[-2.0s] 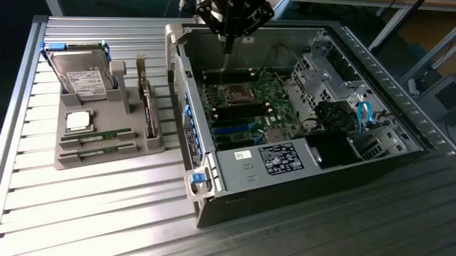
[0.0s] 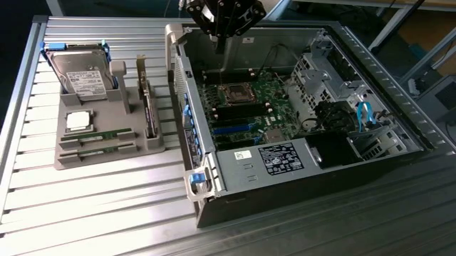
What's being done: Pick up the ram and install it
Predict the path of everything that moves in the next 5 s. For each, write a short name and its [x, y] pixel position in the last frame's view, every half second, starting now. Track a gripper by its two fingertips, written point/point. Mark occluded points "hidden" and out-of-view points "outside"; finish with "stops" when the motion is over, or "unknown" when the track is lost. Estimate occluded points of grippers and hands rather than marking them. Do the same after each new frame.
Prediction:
black robot gripper: [217, 53]/[222, 53] [213, 53]/[217, 54] [208, 54]/[212, 54] [202, 54]/[207, 54] [197, 54]/[201, 54] [191, 54]/[196, 54] [183, 55]/[188, 55] [175, 55]/[180, 55] [167, 55]/[172, 55] [155, 55]/[160, 55] [144, 56]/[149, 56]

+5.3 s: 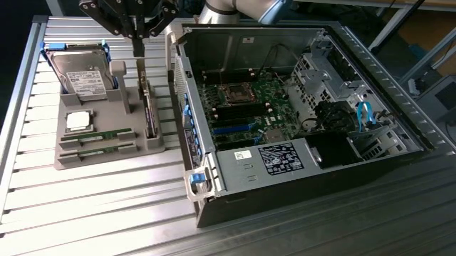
black robot gripper: [137, 57]/[142, 56] [128, 57]/[133, 57] [118, 57]/[123, 57] [109, 58]/[114, 57] [101, 58]/[106, 58] [94, 58]/[99, 58] [87, 58]/[92, 58] [79, 58]/[85, 58] [75, 58]/[81, 58] stops

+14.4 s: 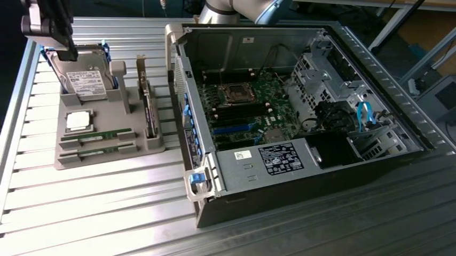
black robot gripper: [68, 60]/[70, 57] [68, 60]/[69, 57] [68, 60]/[69, 57] [68, 60]/[69, 57] [70, 63]/[70, 59] [71, 65]/[71, 61] [71, 66]/[72, 63] [72, 68]/[73, 65] [73, 69]/[73, 66] stops

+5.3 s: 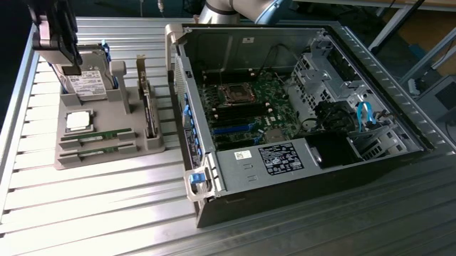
black robot gripper: [73, 75]/[74, 71] [75, 79]/[76, 75] [77, 83]/[78, 79] [79, 87]/[79, 84] [80, 91]/[81, 87] [81, 93]/[82, 90] [82, 94]/[83, 91] [82, 95]/[83, 92] [82, 97]/[83, 94] [82, 100]/[82, 97] [81, 102]/[82, 100]

